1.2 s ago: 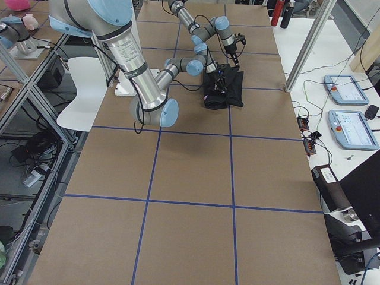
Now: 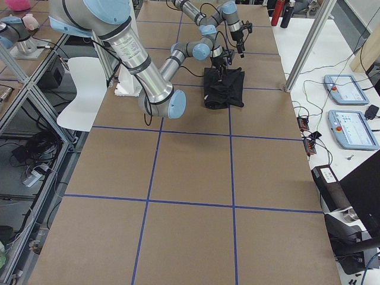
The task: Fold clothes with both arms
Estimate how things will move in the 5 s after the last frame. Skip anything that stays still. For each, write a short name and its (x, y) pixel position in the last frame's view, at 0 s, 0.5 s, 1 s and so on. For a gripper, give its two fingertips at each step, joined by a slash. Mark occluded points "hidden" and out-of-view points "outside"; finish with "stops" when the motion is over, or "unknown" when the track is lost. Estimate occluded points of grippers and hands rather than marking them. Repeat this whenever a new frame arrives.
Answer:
robot's left gripper: (243, 52)/(242, 58) (243, 51)/(242, 57) (243, 51)/(242, 57) (243, 51)/(242, 57) (243, 51)/(242, 57) (243, 51)/(242, 57) (241, 50)/(240, 56) (239, 46)/(237, 52) (237, 26)/(235, 33) (232, 8)/(230, 14) outside/(217, 4)
robot's right gripper: (225, 75)/(222, 84) (215, 79)/(215, 85) (216, 82)/(219, 85) (218, 84)/(220, 86) (232, 89)/(232, 89) (243, 96)/(244, 96) (246, 84)/(249, 89) (251, 81)/(253, 89) (249, 99)/(252, 110) (242, 140)/(246, 155) (224, 171)/(225, 191)

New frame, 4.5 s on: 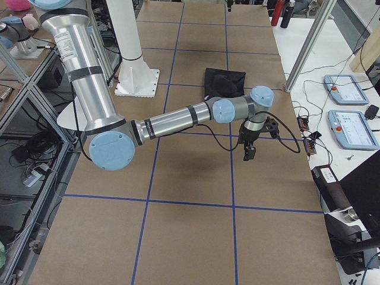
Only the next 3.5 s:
robot's left gripper: (231, 7)/(229, 13) outside/(216, 4) outside/(212, 3) outside/(210, 3) stops
robot's right gripper: (241, 143)/(245, 158) (223, 172)/(224, 192) (215, 180)/(214, 200) (207, 188)/(206, 209) stops

